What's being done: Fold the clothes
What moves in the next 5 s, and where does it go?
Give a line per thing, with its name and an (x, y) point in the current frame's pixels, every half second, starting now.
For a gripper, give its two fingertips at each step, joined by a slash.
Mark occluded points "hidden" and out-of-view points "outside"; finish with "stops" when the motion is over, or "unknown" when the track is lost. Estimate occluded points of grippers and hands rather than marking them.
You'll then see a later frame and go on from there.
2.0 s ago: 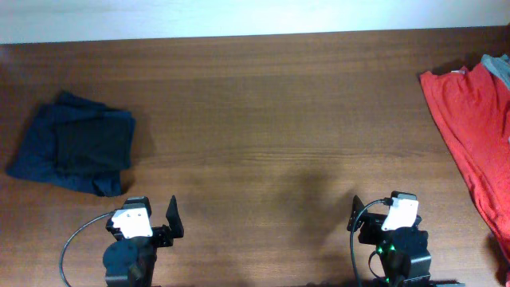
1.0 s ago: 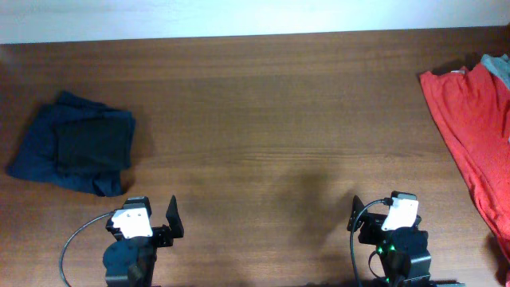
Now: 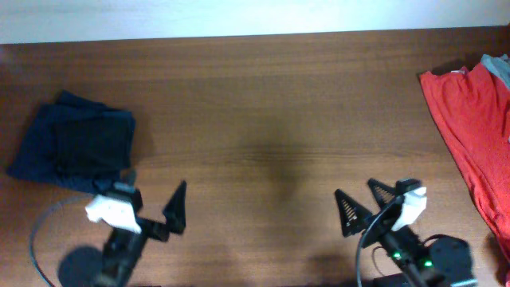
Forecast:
light blue T-shirt: (499, 69) (499, 69) (499, 69) (499, 69) (499, 69) (499, 68) (499, 68) (499, 68) (397, 90) (262, 121) (234, 130)
robot's left gripper: (136, 173)/(183, 184) (133, 103)/(178, 103) (137, 96)/(181, 94) (136, 96)/(180, 94) (132, 96)/(176, 93) (131, 96)/(176, 93) (132, 96)/(176, 93) (131, 96)/(176, 93) (131, 92)/(176, 89) (80, 93)/(131, 84) (54, 98)/(106, 85)
robot's right gripper: (337, 191)/(367, 180) (347, 125)/(391, 128) (465, 113)/(498, 148) outside outside outside outside outside (431, 0)/(431, 1) (255, 28)/(255, 27) (157, 35)/(157, 35)

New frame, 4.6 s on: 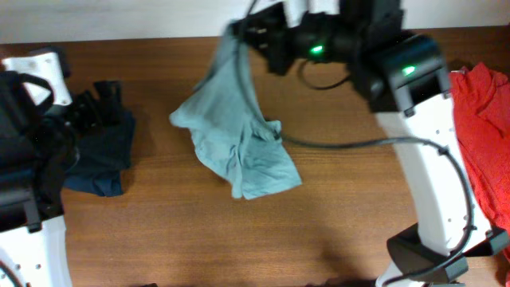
light blue T-shirt: (235, 128) (234, 131) (240, 136) (265, 142) (265, 142) (263, 141) (262, 141) (258, 139) (243, 130) (230, 124) (231, 124)
robot's left gripper: (66, 96)/(118, 85) (54, 98)/(106, 85) (54, 98)/(106, 85) (95, 105)/(140, 98) (188, 125)/(213, 135) (212, 141)/(231, 155) (222, 139)/(226, 143) (210, 89)/(210, 89) (166, 40)/(170, 41) (136, 72)/(155, 75) (154, 86)/(172, 89)
robot's right gripper: (228, 32)/(228, 31) (158, 42)/(158, 41) (305, 45)/(312, 42) (340, 65)/(360, 62) (334, 78)/(357, 75) (334, 80)/(357, 77) (335, 81)/(357, 79) (335, 83)/(357, 81) (330, 104)/(352, 103) (306, 139)/(324, 139) (309, 155)/(312, 156)

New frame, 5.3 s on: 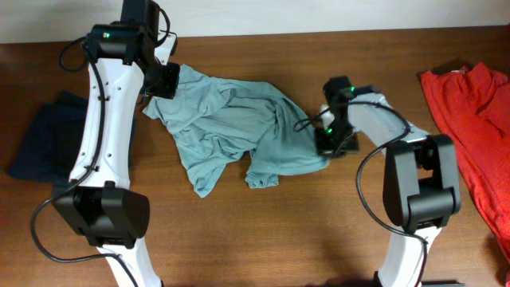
light blue T-shirt: (233, 125) (284, 112) (288, 114) (287, 116) (287, 116) (284, 116) (269, 114) (259, 115) (257, 116) (262, 112) (267, 116)
robot's left gripper: (154, 86)/(172, 90) (154, 86)/(174, 90) (154, 93)/(175, 97) (189, 146)/(207, 146) (216, 182)/(230, 186) (207, 179)/(207, 179) (168, 109)/(168, 109) (167, 108)/(167, 108) (167, 109)/(167, 109) (162, 110)/(162, 110) (124, 99)/(124, 99)
robot's right gripper: (330, 154)/(330, 154) (420, 18)/(421, 18) (391, 79)/(428, 83) (365, 93)/(397, 101) (364, 94)/(396, 102) (364, 93)/(396, 101) (363, 96)/(396, 104) (334, 142)/(357, 149) (326, 157)/(342, 161) (355, 109)/(355, 109) (419, 87)/(419, 88)

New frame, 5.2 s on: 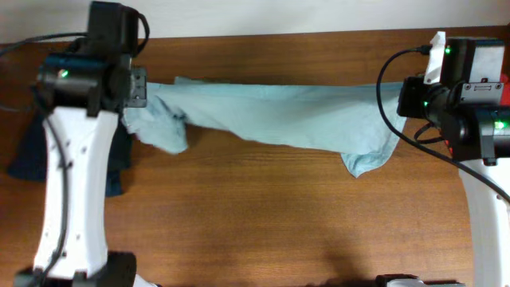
light blue T-shirt: (269, 118) (271, 122) (248, 176) (235, 210) (266, 183) (267, 162) (265, 159) (265, 159) (265, 159) (265, 159) (268, 161)
robot's left gripper: (116, 89)/(116, 89) (92, 87)/(92, 87) (17, 145)/(17, 145) outside (132, 43)/(132, 43) (189, 41)/(200, 44) (143, 43)/(181, 50) (79, 63)/(139, 64) (89, 122)/(130, 112) (124, 170)/(154, 162) (126, 168)/(156, 160)
robot's right gripper: (414, 88)/(415, 88) (449, 92)/(450, 92) (491, 129)/(492, 129) outside (461, 110)/(462, 110) (372, 71)/(386, 74) (389, 92)/(417, 100) (419, 81)/(450, 91) (409, 112)/(441, 124) (375, 168)/(400, 182) (376, 198)/(384, 204)

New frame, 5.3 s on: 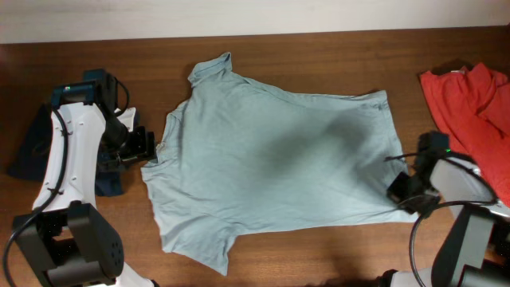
light blue T-shirt: (270, 163) (281, 163) (281, 163) (281, 163) (281, 163) (282, 160) (285, 155) (288, 150) stops
robot's left gripper: (126, 168)/(156, 160) (138, 165)/(167, 157) (163, 198)/(185, 190) (169, 186)/(188, 181) (171, 242)/(197, 228) (191, 249)/(191, 249) (195, 235)/(195, 235) (181, 173)/(183, 172) (190, 199)/(202, 197) (188, 203)/(212, 208) (195, 211)/(214, 218)
robot's right gripper: (399, 208)/(400, 208) (416, 195)/(416, 196) (404, 187)/(418, 200) (372, 159)/(389, 172) (367, 156)/(382, 168) stops

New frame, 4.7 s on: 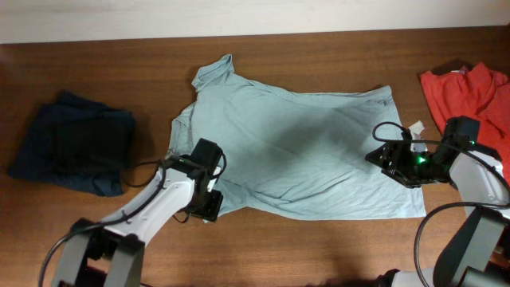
light blue T-shirt: (288, 150) (288, 150) (289, 148) (289, 148) (289, 148) (290, 148) (291, 145) (290, 140) stops
robot's left gripper: (188, 206)/(211, 212) (210, 216)/(211, 216) (209, 196)/(209, 196) (206, 185)/(206, 185) (206, 183)/(206, 183) (205, 183)/(205, 183) (199, 181)/(199, 181) (207, 153)/(208, 154) (204, 145)/(206, 147) (205, 149)/(206, 150) (196, 142)/(206, 149)
robot's right gripper: (367, 157)/(382, 169) (367, 157)/(382, 169) (373, 168)/(390, 181) (410, 188)/(427, 210) (415, 204)/(426, 221) (419, 214)/(419, 215) (444, 200)/(444, 201) (449, 182)/(449, 183) (423, 151)/(423, 151) (420, 142)/(420, 143) (416, 129)/(429, 143)

